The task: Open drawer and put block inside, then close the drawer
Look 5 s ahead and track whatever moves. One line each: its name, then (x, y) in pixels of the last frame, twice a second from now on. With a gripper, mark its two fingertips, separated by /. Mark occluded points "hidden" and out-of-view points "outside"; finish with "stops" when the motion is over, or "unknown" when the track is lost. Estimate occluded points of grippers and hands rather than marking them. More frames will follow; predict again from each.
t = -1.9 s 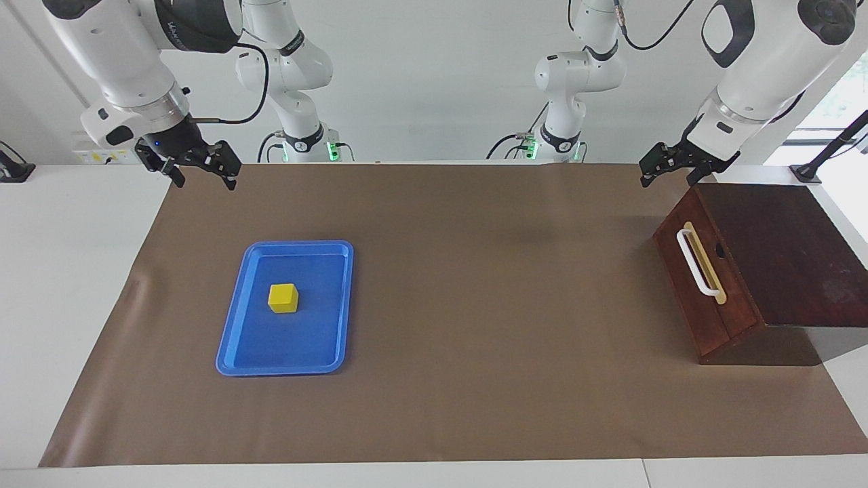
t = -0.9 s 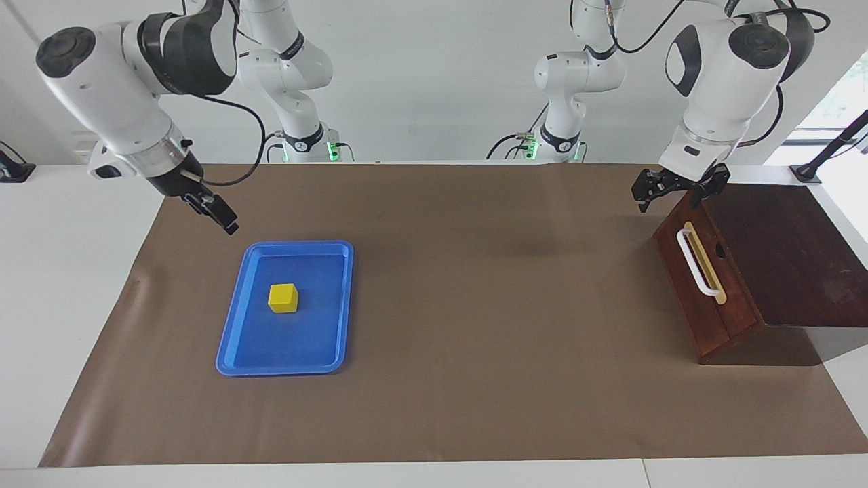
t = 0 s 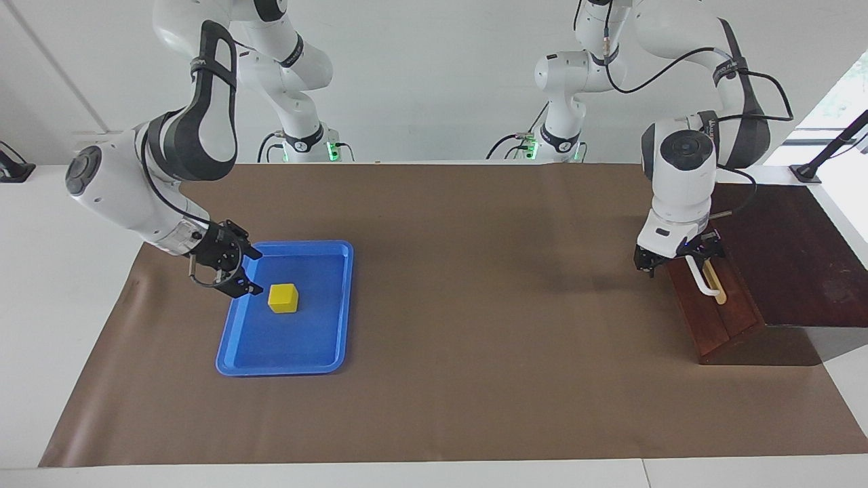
wooden drawer with white handle: (747, 270) (747, 270) (738, 270) (706, 270) (690, 270) stops
robot's left gripper: (655, 275)/(699, 266) (665, 279)/(708, 270) (648, 286)/(690, 277) (611, 290)/(652, 280) (591, 288)/(631, 279) (587, 287)/(627, 277) (586, 277)/(628, 265) (584, 274)/(619, 254) (582, 270)/(600, 240) (587, 269)/(585, 233) (588, 271)/(576, 236)
robot's right gripper: (259, 259)/(259, 291) (258, 269)/(257, 301) (266, 275)/(265, 308) (266, 284)/(263, 316) (270, 286)/(267, 318) (272, 287)/(269, 319) (274, 287)/(271, 318) (276, 287)/(273, 318) (279, 293)/(277, 313) stops

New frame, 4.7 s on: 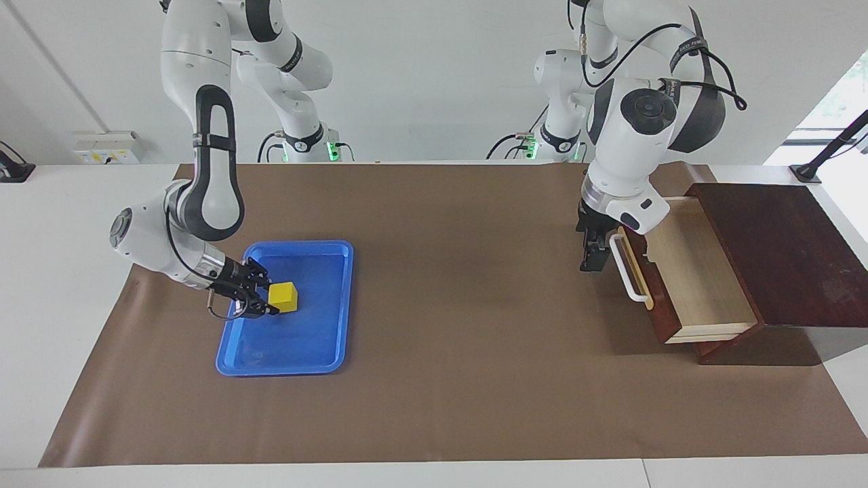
yellow block: (282, 297) (289, 293) (349, 285) (408, 264) (450, 250) (464, 245) stops
robot's left gripper: (586, 269)/(579, 232) (590, 273)/(575, 237) (588, 274)/(572, 239) (562, 273)/(547, 238) (537, 267)/(522, 230) (506, 285)/(492, 247) (498, 276)/(485, 238) (495, 269)/(483, 231) (480, 260)/(471, 223) (477, 259)/(469, 224) (474, 258)/(469, 236)
robot's right gripper: (277, 292)/(276, 311) (283, 288)/(281, 309) (359, 274)/(358, 296) (416, 254)/(417, 276) (438, 245)/(440, 267) (458, 238)/(461, 260) stops

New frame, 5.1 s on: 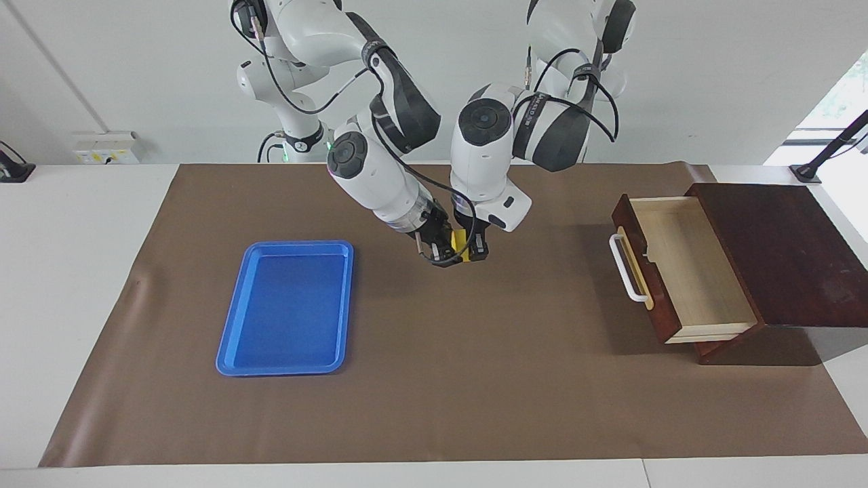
yellow block: (464, 245) (464, 245) (464, 248) (477, 250) (578, 245) (675, 245) (686, 249) (681, 251) (677, 254) stops
robot's left gripper: (474, 258)/(469, 236) (474, 258)/(469, 236) (474, 260)/(469, 239) (492, 264)/(487, 242) (592, 256)/(584, 233) (710, 256)/(699, 233) (697, 260)/(689, 240) (685, 268)/(677, 248) (689, 269)/(678, 243) (702, 259)/(683, 225) (632, 265)/(620, 231)
robot's right gripper: (455, 240)/(458, 261) (455, 240)/(458, 261) (453, 240)/(457, 263) (423, 237)/(426, 273) (311, 222)/(327, 252) (212, 189)/(251, 206) (185, 176)/(230, 187) (179, 178)/(230, 185) (186, 178)/(236, 184) stops

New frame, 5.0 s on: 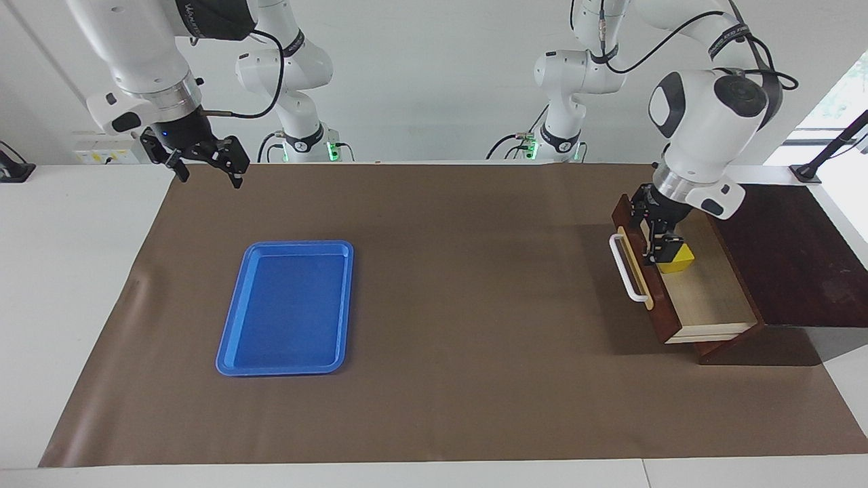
wooden drawer with white handle: (686, 270) (686, 270) (733, 270) (745, 270) stops
robot's left gripper: (632, 266)/(620, 231) (652, 270)/(638, 236) (705, 270)/(686, 237) (724, 268)/(703, 235) (727, 264)/(713, 232) (695, 226)/(712, 198) (665, 194)/(697, 178) (654, 203)/(693, 195) (648, 195)/(689, 189) (658, 194)/(699, 188) (656, 194)/(698, 189)

